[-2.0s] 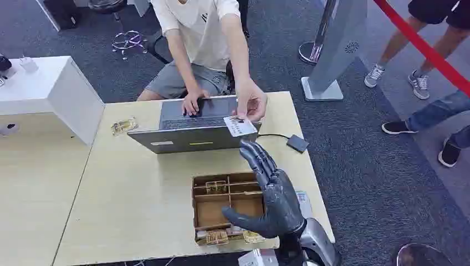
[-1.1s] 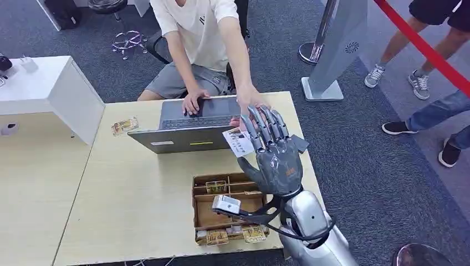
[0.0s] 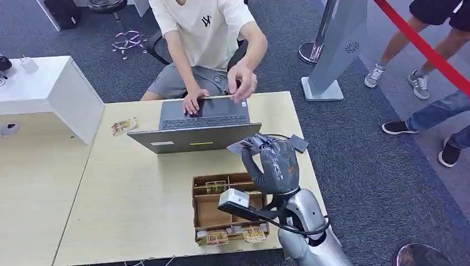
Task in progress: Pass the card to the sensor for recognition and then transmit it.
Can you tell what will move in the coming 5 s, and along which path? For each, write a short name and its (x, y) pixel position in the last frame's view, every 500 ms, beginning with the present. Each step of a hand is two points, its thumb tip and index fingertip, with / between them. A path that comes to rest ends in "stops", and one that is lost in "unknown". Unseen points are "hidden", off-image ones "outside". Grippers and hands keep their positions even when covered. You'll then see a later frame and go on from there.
white ID card: (244, 146) (246, 168) (277, 177) (291, 188) (298, 196) (300, 201) (302, 205) (303, 205) (303, 203) stops
robot hand: (245, 150)/(248, 142) (256, 168)/(258, 155) (283, 177)/(286, 165) (294, 188)/(300, 178) (301, 194)/(307, 186) (303, 198)/(309, 190) (304, 203)/(309, 194) (304, 202)/(309, 194) (305, 200)/(310, 191) stops
human hand on the right: (233, 92)/(236, 98) (230, 90)/(234, 95) (228, 85)/(233, 89) (231, 82)/(234, 87) (229, 81)/(232, 86) stops

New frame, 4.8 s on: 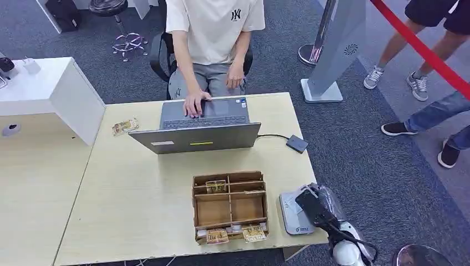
white ID card: (303, 201) (303, 200) (311, 178) (322, 169) (294, 146) (260, 112) (239, 89) (223, 76) hidden hidden hidden
robot hand: (305, 198)/(311, 188) (305, 197)/(311, 187) (315, 178)/(321, 169) (326, 171)/(334, 163) (299, 147)/(303, 138) (262, 115)/(262, 106) (240, 93)/(237, 86) (232, 103)/(234, 69) (237, 125)/(261, 72) (242, 150)/(278, 98) (237, 180)/(261, 134)
human hand on the left: (210, 99)/(201, 114) (210, 99)/(201, 114) (210, 99)/(201, 114) (218, 86)/(212, 97) (230, 75)/(227, 92) (238, 82)/(237, 100) (237, 84)/(235, 98) (220, 74)/(218, 82) (205, 74)/(202, 79) (196, 77)/(195, 82) (190, 73)/(189, 81)
human hand on the right: (226, 82)/(229, 87) (226, 82)/(229, 88) (226, 82)/(229, 88) (225, 82)/(228, 87) (225, 81)/(228, 86) (226, 80)/(229, 86) outside (225, 75)/(229, 85) (215, 76)/(218, 83) (202, 75)/(205, 81) (198, 71)/(200, 80)

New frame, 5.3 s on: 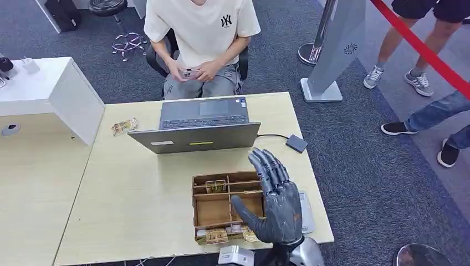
white ID card: (191, 73) (196, 71) (199, 69) (200, 69) (200, 68) (199, 69) (196, 69) (193, 70) (197, 70) (202, 71) (208, 73)
yellow patterned card: (254, 193) (254, 193) (254, 193) (254, 193) (254, 193) (255, 192) (257, 191) (258, 190) (260, 181) (263, 171) (262, 159)
robot hand: (234, 198)/(250, 156) (236, 201)/(235, 181) (241, 206)/(240, 179) (245, 203)/(246, 177) (250, 200)/(252, 175) (253, 197)/(255, 176) (254, 195)/(256, 180) (255, 194)/(257, 183) (264, 187)/(265, 178) (275, 180)/(274, 171) (281, 171)/(280, 162)
human hand on the left: (186, 71)/(186, 80) (193, 68)/(192, 78) (197, 65)/(195, 75) (197, 65)/(196, 76) (198, 65)/(198, 77) (197, 66)/(196, 78) (194, 67)/(193, 77) (191, 69)/(189, 77) (195, 69)/(193, 76) (199, 68)/(197, 74) (205, 67)/(204, 73)
human hand on the right: (195, 69)/(198, 79) (200, 67)/(199, 77) (201, 65)/(198, 75) (202, 64)/(199, 75) (203, 63)/(201, 75) (201, 64)/(199, 75) (198, 64)/(196, 74) (195, 65)/(192, 74) (197, 66)/(196, 75) (201, 66)/(202, 78) (207, 67)/(208, 80)

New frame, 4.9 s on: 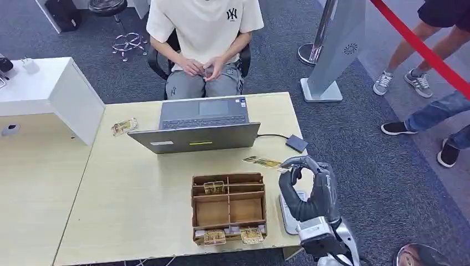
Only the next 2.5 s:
white ID card: (206, 72) (215, 76) (218, 78) (216, 76) (212, 73) (209, 70)
yellow patterned card: (264, 162) (254, 148) (233, 108) (222, 92) (213, 83) (205, 75)
robot hand: (283, 174)/(282, 165) (272, 157)/(270, 149) (248, 114)/(247, 104) (243, 111)/(245, 84) (243, 120)/(249, 73) (243, 129)/(253, 62)
human hand on the left: (203, 68)/(201, 73) (216, 66)/(213, 73) (220, 77)/(221, 90) (216, 77)/(218, 91) (211, 74)/(211, 86) (205, 71)/(205, 82)
human hand on the right: (205, 67)/(206, 79) (217, 70)/(213, 83) (221, 73)/(217, 84) (218, 71)/(215, 83) (213, 68)/(211, 81) (209, 65)/(208, 78)

